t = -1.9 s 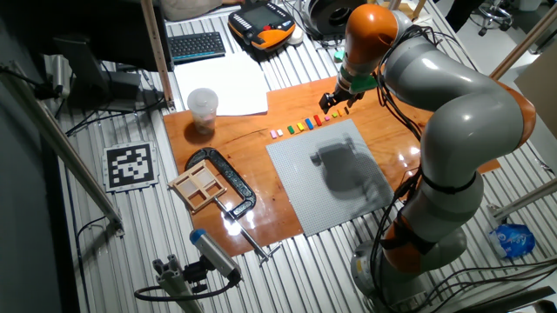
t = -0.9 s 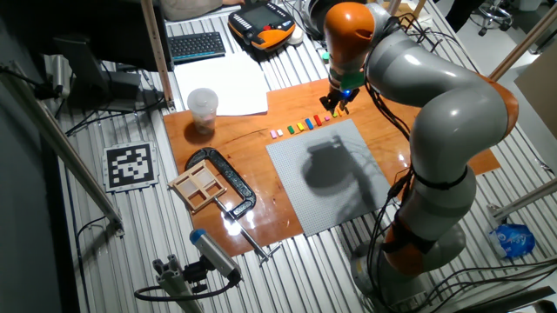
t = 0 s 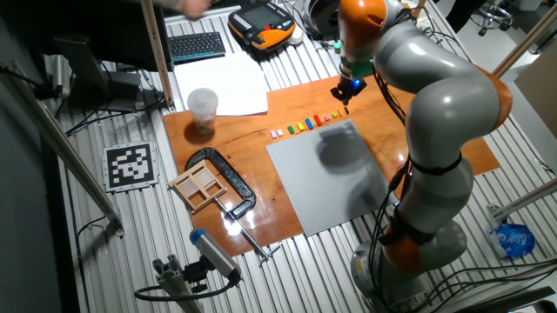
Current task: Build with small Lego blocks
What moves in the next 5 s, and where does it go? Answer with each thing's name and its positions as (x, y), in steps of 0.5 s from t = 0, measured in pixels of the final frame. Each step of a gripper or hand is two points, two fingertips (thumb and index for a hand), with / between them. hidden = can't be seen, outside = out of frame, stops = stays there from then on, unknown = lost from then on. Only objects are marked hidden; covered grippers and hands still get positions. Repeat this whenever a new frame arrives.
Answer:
human hand: (206, 8)/(199, 17) (197, 10)/(192, 18) stops
gripper: (345, 105)/(345, 105) (350, 104)/(350, 104) (352, 103)/(352, 103) (352, 103)/(352, 103) (352, 103)/(352, 103) (352, 103)/(352, 103) (356, 100)/(356, 100) (355, 97)/(357, 97) (354, 100)/(356, 99) (353, 102)/(355, 101) (350, 104)/(353, 103)

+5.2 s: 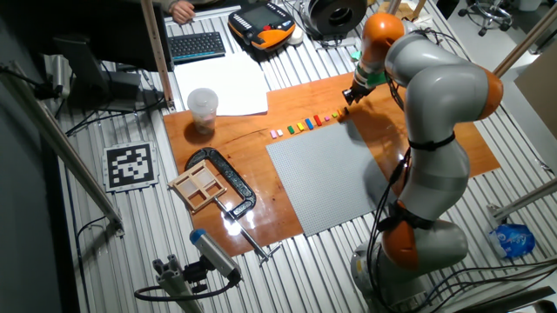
gripper: (349, 105)/(355, 103) (351, 104)/(353, 104) (348, 105)/(354, 104) (346, 107)/(352, 106) (344, 111)/(350, 109) (344, 113)/(350, 111) (345, 113)/(347, 112) (346, 112)/(348, 111) (346, 113)/(348, 112) (345, 119)/(347, 119) (345, 122)/(347, 121)

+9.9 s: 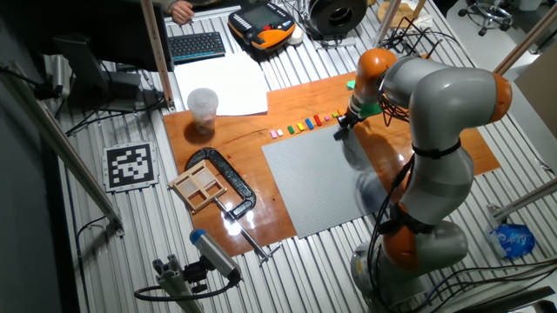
gripper: (343, 129)/(350, 127) (346, 128)/(346, 128) (346, 128)/(346, 128) (346, 129)/(346, 129) (346, 128)/(346, 128) (346, 124)/(346, 124) (343, 119)/(345, 119) (341, 116)/(343, 115) stops

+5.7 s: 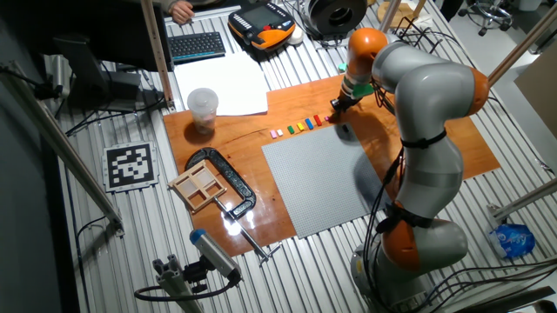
orange Lego brick: (340, 112) (340, 112) (340, 112) (340, 112) (340, 113) (340, 113) (340, 118) (339, 123) (340, 127) stops
gripper: (338, 114)/(342, 112) (339, 113)/(342, 112) (337, 114)/(343, 112) (338, 115)/(340, 114) (338, 114)/(340, 114) (340, 114)/(342, 113) (339, 119)/(341, 118) (338, 125)/(340, 124) (338, 128)/(340, 127) stops

